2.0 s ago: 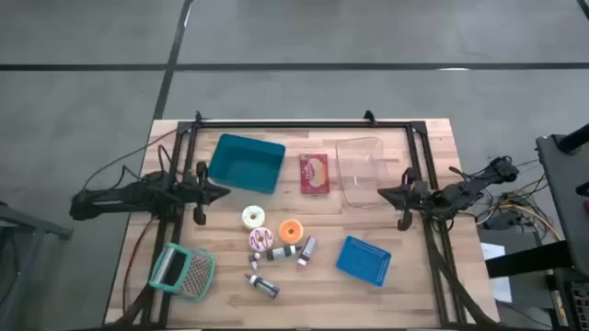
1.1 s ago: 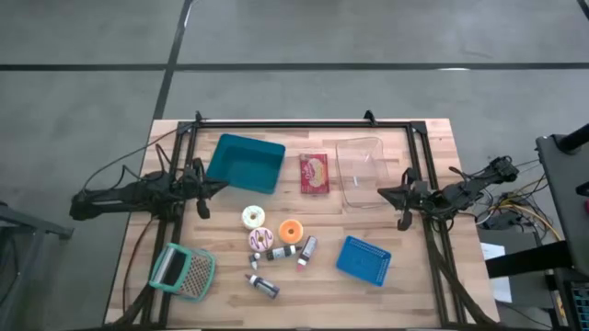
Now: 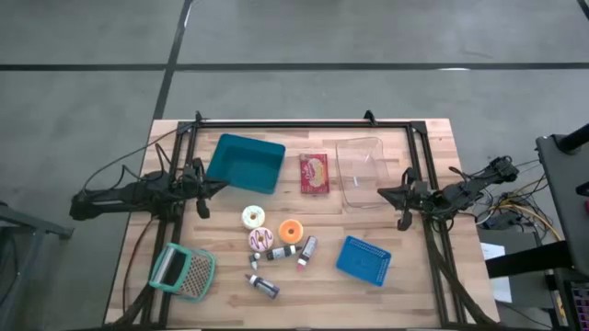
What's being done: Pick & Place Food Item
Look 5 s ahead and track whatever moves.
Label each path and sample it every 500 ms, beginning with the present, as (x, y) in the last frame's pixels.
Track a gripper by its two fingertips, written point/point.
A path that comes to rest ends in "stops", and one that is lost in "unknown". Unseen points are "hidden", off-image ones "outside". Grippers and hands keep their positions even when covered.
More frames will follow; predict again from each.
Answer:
robot's left gripper: (230, 181)/(230, 182) (231, 179)/(234, 190) (235, 180)/(238, 194) (237, 180)/(240, 193) stops
robot's right gripper: (377, 191)/(377, 191) (372, 201)/(373, 193) (363, 219)/(364, 205) (341, 228)/(341, 213) (323, 255)/(318, 241) (314, 259)/(307, 247) (311, 271)/(302, 260) (311, 264)/(302, 254) (312, 259)/(304, 250) (310, 257)/(307, 253) (297, 265)/(294, 260)

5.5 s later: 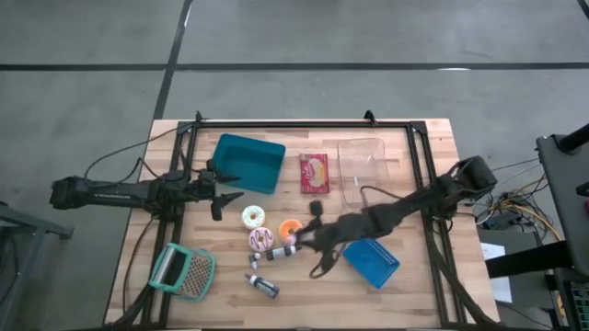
bottle with pink cap: (294, 239) (337, 201) (346, 173) (343, 159) (347, 158) (348, 161) (351, 160) (351, 158) (350, 150) (347, 150) (343, 154)
robot's left gripper: (242, 178)/(244, 193) (242, 178)/(245, 193) (244, 174)/(246, 189) (246, 174)/(250, 189) (248, 175)/(251, 189) (253, 176)/(256, 190) (259, 176)/(263, 191) stops
robot's right gripper: (293, 240)/(292, 235) (336, 200)/(338, 196) (346, 173)/(349, 170) (339, 159)/(341, 155) (344, 162)/(347, 158) (345, 164)/(348, 161) (351, 163)/(354, 160) (349, 167)/(352, 164) (348, 156)/(350, 153) (345, 153)/(347, 151) (340, 156)/(343, 154)

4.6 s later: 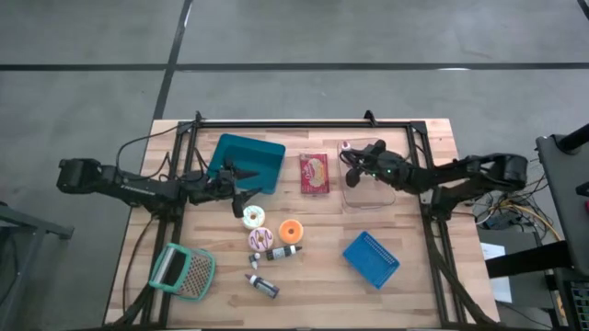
robot's right gripper: (344, 153)/(347, 151) (340, 157)/(342, 154) (339, 158)/(344, 154) (338, 158)/(343, 154) (337, 160)/(344, 153) (338, 155)/(345, 146) (331, 184)/(334, 172) (312, 243)/(310, 230) (300, 261)/(298, 248) (292, 263)/(289, 250) (292, 256)/(289, 244)

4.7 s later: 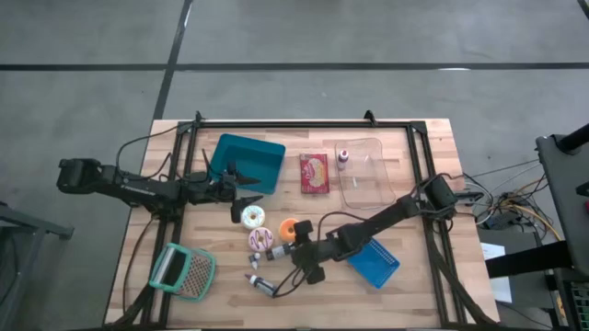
bottle with black cap: (283, 252) (282, 253) (282, 255) (283, 255) (293, 244) (308, 227) (335, 194) hidden hidden (364, 184) hidden
robot's right gripper: (292, 260)/(289, 247) (292, 257)/(289, 244) (292, 258)/(290, 248) (292, 256)/(291, 250) (299, 252)/(298, 246) (318, 230)/(317, 223) (355, 193)/(355, 186) (361, 179)/(361, 173) (376, 181)/(375, 174) (388, 185)/(387, 179) (381, 184)/(379, 179)

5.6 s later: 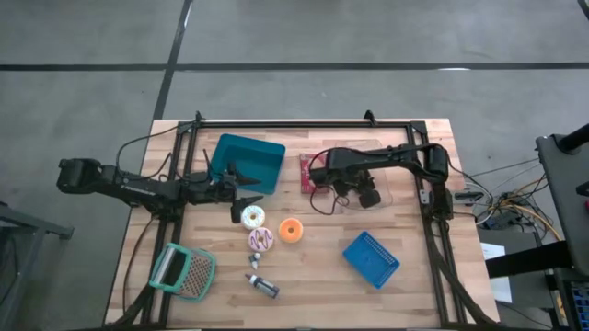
robot's left gripper: (262, 183)/(263, 198) (262, 183)/(263, 198) (261, 183)/(263, 198) (262, 184)/(263, 199) (262, 184)/(263, 199) (260, 180)/(263, 195) (259, 177)/(263, 191) (261, 185)/(262, 200) (260, 216)/(256, 231) (253, 233)/(249, 248) (263, 246)/(260, 261)
robot's right gripper: (370, 186)/(368, 181) (366, 188)/(362, 176) (358, 176)/(355, 166) (312, 210)/(308, 198) (294, 281)/(287, 268) (278, 276)/(270, 266) (266, 262)/(259, 253) (269, 263)/(262, 253) (277, 255)/(272, 243) (301, 255)/(299, 242) (307, 255)/(305, 242)

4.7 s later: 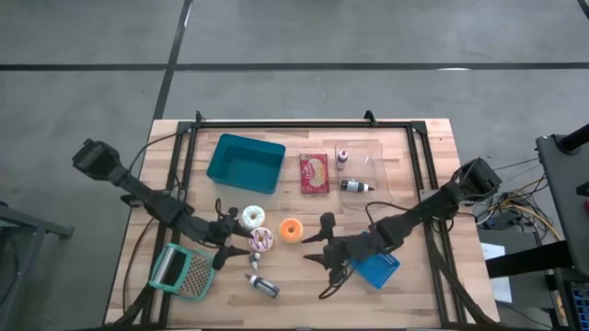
robot's left gripper: (254, 238)/(251, 254) (264, 248)/(261, 264) (260, 250)/(257, 266) (258, 248)/(257, 264) (257, 250)/(256, 263) (257, 247)/(257, 260) (257, 247)/(257, 258) (259, 253)/(258, 257) (257, 253)/(256, 261) stops
robot's right gripper: (304, 255)/(302, 243) (316, 254)/(314, 241) (358, 249)/(355, 235) (368, 241)/(365, 227) (365, 239)/(363, 226) (364, 238)/(362, 224) stops

